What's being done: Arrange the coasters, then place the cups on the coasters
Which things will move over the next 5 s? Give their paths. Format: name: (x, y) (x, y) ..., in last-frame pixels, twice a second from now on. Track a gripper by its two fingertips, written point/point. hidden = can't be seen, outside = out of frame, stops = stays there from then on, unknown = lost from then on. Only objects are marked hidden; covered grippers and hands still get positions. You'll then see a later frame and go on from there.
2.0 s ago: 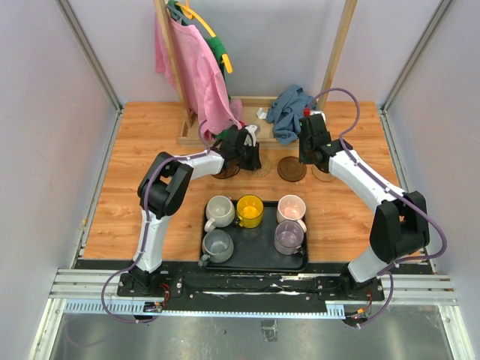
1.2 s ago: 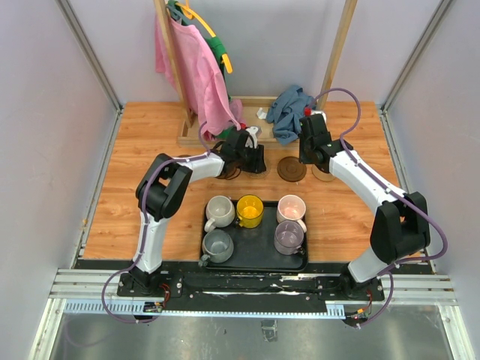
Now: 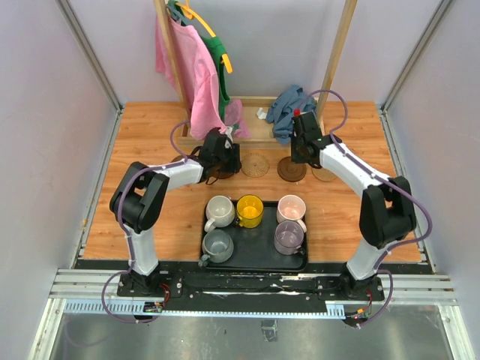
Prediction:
robot's left gripper: (230, 164)/(241, 165) (218, 164)/(228, 164) (218, 164)/(227, 164) (217, 165)/(227, 164) (217, 165)/(228, 165) (218, 164)/(230, 164) (217, 150)/(231, 150) (201, 165)/(222, 165) (201, 192)/(223, 194) (199, 201)/(220, 201) (200, 201)/(221, 202)
robot's right gripper: (295, 159)/(296, 159) (269, 158)/(270, 157) (258, 165)/(259, 165) (257, 168)/(258, 167) (258, 169)/(259, 169) (257, 167)/(258, 167) (263, 149)/(269, 147) (285, 167)/(307, 162) (301, 197)/(328, 191) (307, 221)/(323, 218) (303, 230)/(319, 228)

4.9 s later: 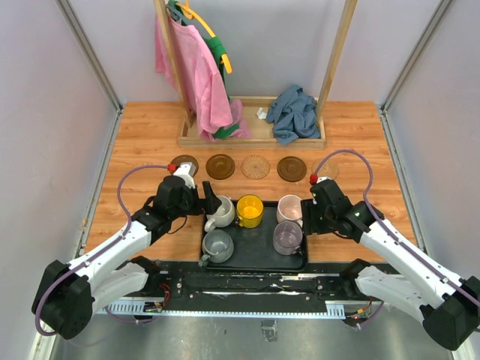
pink mug: (291, 211) (291, 211) (291, 211) (291, 211) (291, 209) (297, 200) (302, 191) hidden hidden (330, 163) (330, 162)
purple mug: (287, 238) (282, 239) (278, 240) stops
robot's left gripper: (200, 201)/(221, 202) (200, 202)/(221, 202) (200, 202)/(221, 202) (200, 202)/(221, 202) (200, 202)/(221, 202) (200, 202)/(221, 202) (200, 202)/(221, 202) (200, 200)/(222, 200) (204, 193)/(226, 193) stops
robot's right gripper: (304, 228)/(320, 226) (298, 235)/(314, 231) (294, 233)/(310, 229) (291, 229)/(304, 226) (294, 230)/(299, 228) (294, 228)/(297, 227) (303, 214)/(307, 213) (319, 189)/(322, 188) (330, 181)/(333, 181) stops

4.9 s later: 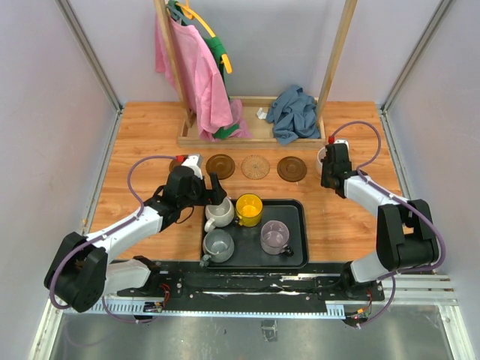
purple mug: (275, 238) (275, 238) (275, 238) (275, 238) (275, 238) (275, 238) (275, 238) (275, 237) (273, 235) (273, 233) (278, 222)
robot's right gripper: (327, 180)/(330, 180) (328, 179)/(331, 179) (327, 179)/(330, 180) (326, 179)/(329, 179) (321, 176)/(334, 178) (323, 174)/(343, 177) (302, 190)/(327, 188) (281, 240)/(301, 228) (282, 250)/(296, 241) (279, 254)/(290, 246) (282, 247)/(284, 245)

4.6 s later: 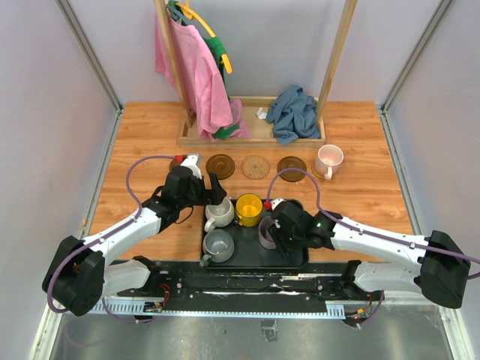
purple mug: (273, 232) (280, 218) (287, 203) hidden hidden hidden hidden (292, 161) stops
robot's right gripper: (279, 251)/(288, 245) (283, 247)/(286, 246) (295, 224)/(298, 222) (302, 187)/(306, 186) (296, 180)/(300, 179) (294, 177)/(297, 177) stops

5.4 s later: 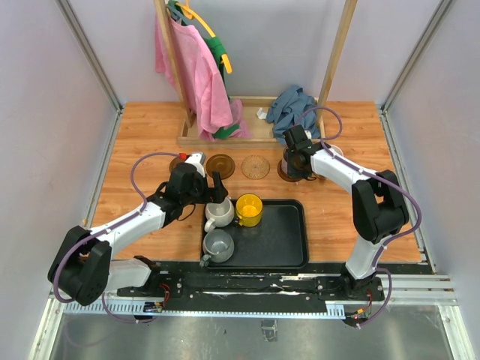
robot's left gripper: (206, 191)/(227, 192) (206, 191)/(227, 192) (206, 189)/(227, 190) (215, 190)/(235, 197) (233, 204)/(250, 218) (235, 209)/(247, 219) (243, 224)/(252, 233) (247, 223)/(258, 239) (218, 193)/(241, 203) (190, 193)/(216, 194) (190, 197)/(215, 197)
robot's right gripper: (292, 177)/(296, 177) (289, 179)/(301, 179) (282, 180)/(302, 179) (281, 183)/(304, 182) (285, 185)/(308, 185) (286, 187)/(309, 187) (286, 186)/(309, 186) (280, 196)/(303, 194) (260, 218)/(281, 211) (246, 224)/(267, 216) (244, 231)/(262, 224)

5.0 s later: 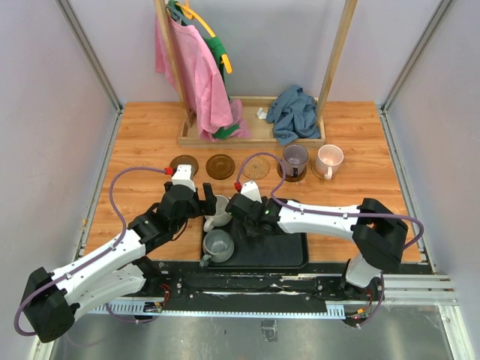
robot's right gripper: (244, 231)/(262, 224) (251, 228)/(265, 224) (250, 225)/(262, 222) (254, 226)/(261, 225) (255, 226)/(258, 225) (262, 209)/(265, 208) (257, 176)/(260, 176) stops

